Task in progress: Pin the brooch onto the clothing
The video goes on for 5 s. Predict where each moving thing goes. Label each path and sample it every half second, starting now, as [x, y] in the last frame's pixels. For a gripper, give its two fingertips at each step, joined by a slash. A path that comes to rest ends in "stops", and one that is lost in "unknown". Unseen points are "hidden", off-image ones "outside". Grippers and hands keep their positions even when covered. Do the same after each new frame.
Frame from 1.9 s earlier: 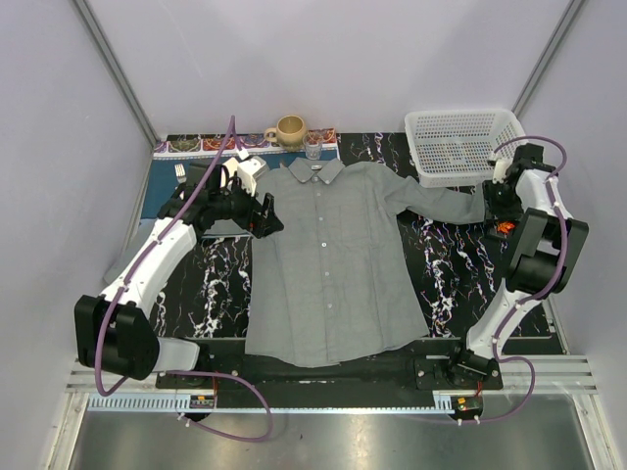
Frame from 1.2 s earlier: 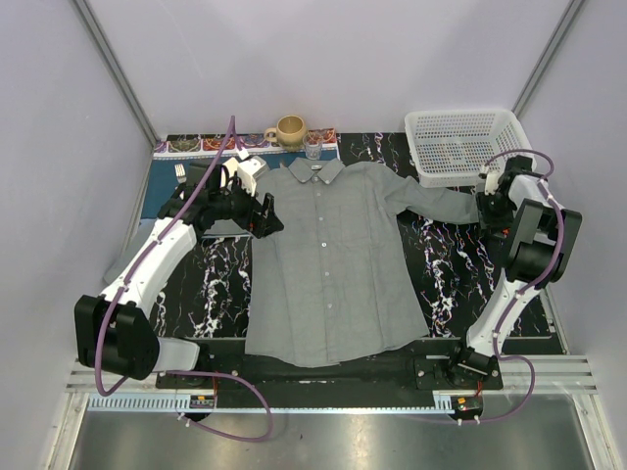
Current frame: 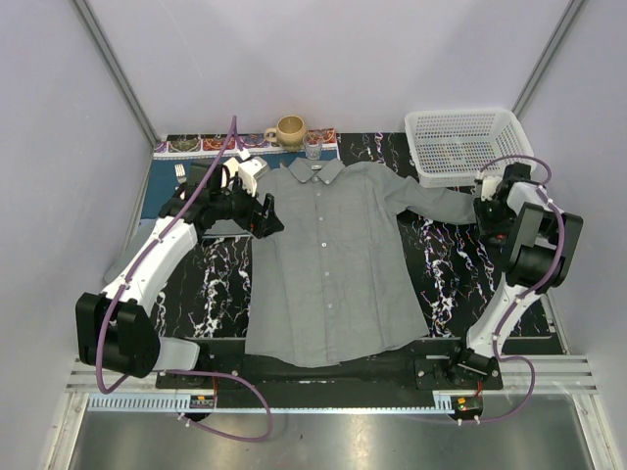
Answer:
orange brooch: [501, 236] hidden [490, 249] [486, 249] [487, 248] [491, 246] [492, 245] hidden hidden [418, 201] [358, 203]
robot's left gripper: [265, 211]/[284, 227] [265, 211]/[284, 227] [266, 211]/[284, 227] [267, 210]/[285, 226] [267, 209]/[285, 226] [267, 210]/[285, 227] [268, 210]/[286, 227] [269, 210]/[286, 226] [269, 210]/[287, 226] [274, 212]/[292, 224] [292, 198]/[305, 200]
robot's right gripper: [478, 238]/[486, 237] [471, 259]/[477, 255] [471, 254]/[482, 243] [482, 246]/[487, 226] [487, 256]/[483, 233] [487, 258]/[482, 238] [488, 256]/[484, 236] [487, 250]/[484, 238] [487, 247]/[484, 235] [443, 218]/[439, 203] [353, 210]/[351, 193]

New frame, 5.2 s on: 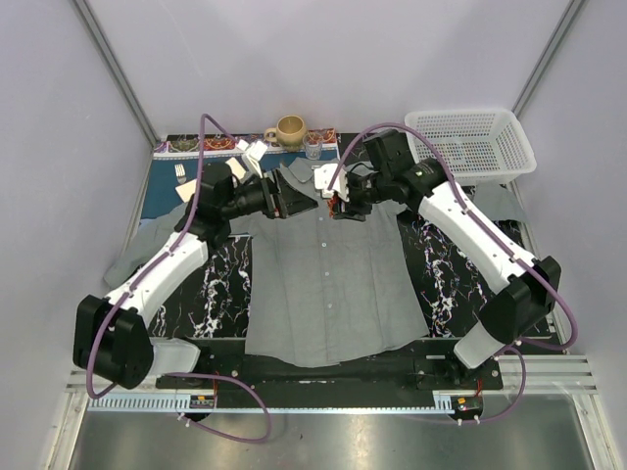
orange brooch: [332, 205] [326, 208] [322, 210] [307, 212] [284, 213] [279, 223] [281, 232] stops
robot's left gripper: [304, 201]/[317, 202] [315, 207]/[324, 206] [321, 204]/[324, 203] [305, 197]/[305, 197] [281, 210]/[281, 210] [285, 236]/[285, 236] [288, 244]/[288, 244] stops
robot's right gripper: [334, 215]/[333, 198] [324, 219]/[323, 202] [321, 220]/[321, 202] [329, 210]/[337, 175] [341, 171]/[354, 163] [302, 215]/[305, 212] [293, 231]/[293, 228] [290, 237]/[290, 234] [300, 220]/[302, 217] [291, 233]/[293, 229] [289, 235]/[289, 234]

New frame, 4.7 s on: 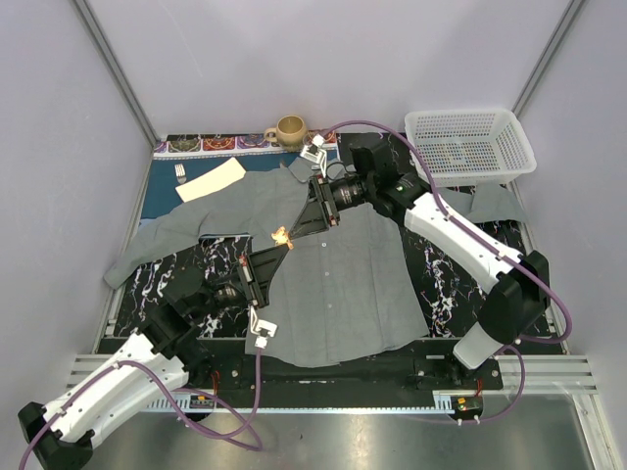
orange brooch: [282, 237] [282, 237] [289, 214] [288, 200] [286, 202] [286, 204] stops
robot's left gripper: [289, 248]/[289, 248] [289, 246]/[289, 249] [252, 227]/[261, 251] [252, 200]/[275, 225] [279, 200]/[285, 207] [281, 197]/[286, 202] [284, 197]/[286, 198] [283, 196]/[288, 200] [287, 196]/[290, 198] [288, 198]/[288, 198] [282, 197]/[286, 200]
robot's right gripper: [289, 236]/[291, 232] [289, 234]/[289, 234] [297, 212]/[297, 212] [297, 189]/[297, 189] [294, 201]/[294, 201] stops

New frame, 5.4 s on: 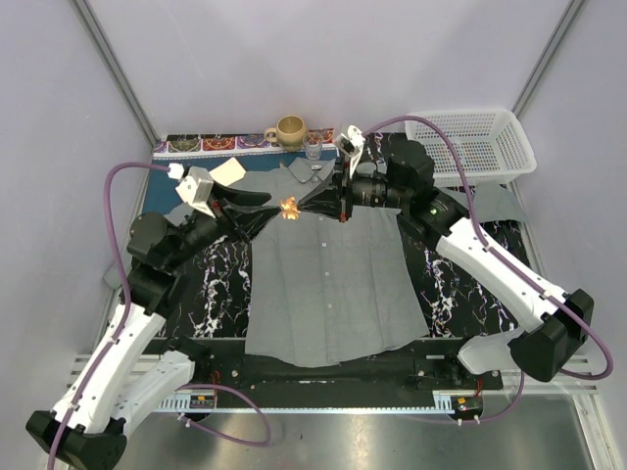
orange brooch: [289, 208] [296, 216] [293, 228] [290, 228] [292, 227] [286, 216] [276, 201] [266, 193] [258, 191] [263, 192] [269, 199]
robot's left gripper: [271, 196]/[279, 205] [269, 201]/[275, 218] [282, 209]/[287, 230] [283, 212]/[288, 231] [290, 216]/[292, 227] [291, 220]/[291, 220] [269, 197]/[269, 197] [263, 191]/[263, 191] [258, 190]/[258, 190] [260, 186]/[260, 186] [270, 199]/[270, 199]
robot's right gripper: [298, 204]/[298, 204] [304, 213]/[304, 213] [299, 225]/[299, 225] [297, 223]/[297, 223] [295, 225]/[295, 225] [295, 233]/[295, 204] [308, 209]/[318, 175] [314, 218]/[322, 191] [303, 208]/[314, 196] [293, 204]/[296, 191] [285, 223]/[283, 210]

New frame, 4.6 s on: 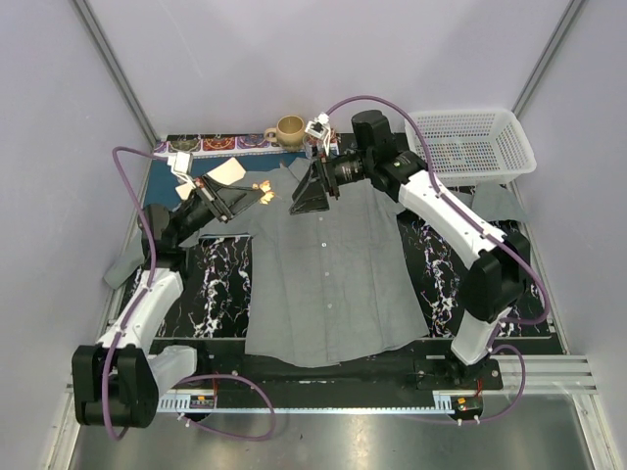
orange brooch: [265, 192] [271, 202] [272, 203] [277, 207] [276, 207] [276, 208] [276, 207] [278, 203] [270, 190] [257, 187] [249, 199]
robot's left gripper: [263, 190]/[263, 190] [271, 200]/[271, 200] [272, 200]/[272, 200] [276, 206]/[276, 206] [277, 207]/[278, 209] [278, 207]/[279, 209] [281, 209]/[282, 211] [283, 208]/[283, 208] [275, 191]/[275, 191] [256, 191]/[256, 191] [253, 202]/[253, 202]
robot's right gripper: [290, 211]/[292, 198] [285, 223]/[283, 212] [290, 231]/[289, 215] [288, 224]/[288, 221] [287, 220]/[287, 220] [287, 222]/[287, 222] [287, 222]/[287, 222] [287, 225]/[287, 219] [308, 173]/[316, 168] [300, 184]/[312, 182] [302, 215]/[312, 215]

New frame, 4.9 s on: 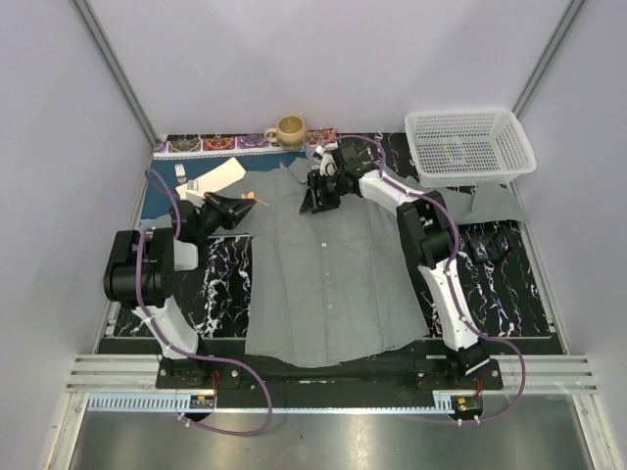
orange brooch: [250, 197] [240, 208] [232, 200] [231, 197] [257, 187] [295, 178] [306, 186] [310, 193] [317, 194] [321, 193] [322, 191]
robot's left gripper: [253, 200]/[253, 200] [243, 212]/[243, 212] [234, 202]/[234, 202] [237, 200]/[237, 200] [256, 195]/[256, 195] [302, 178]/[302, 178] [309, 192]/[309, 192] [315, 197]/[315, 197] [323, 199]/[323, 199] [326, 197]/[326, 197] [327, 195]/[327, 195]
robot's right gripper: [301, 213]/[312, 213] [300, 238]/[309, 237] [284, 214]/[291, 214] [279, 244]/[285, 244] [298, 225]/[305, 227] [335, 197]/[345, 196] [339, 208]/[349, 207] [344, 209]/[344, 209] [348, 204]/[348, 204] stops

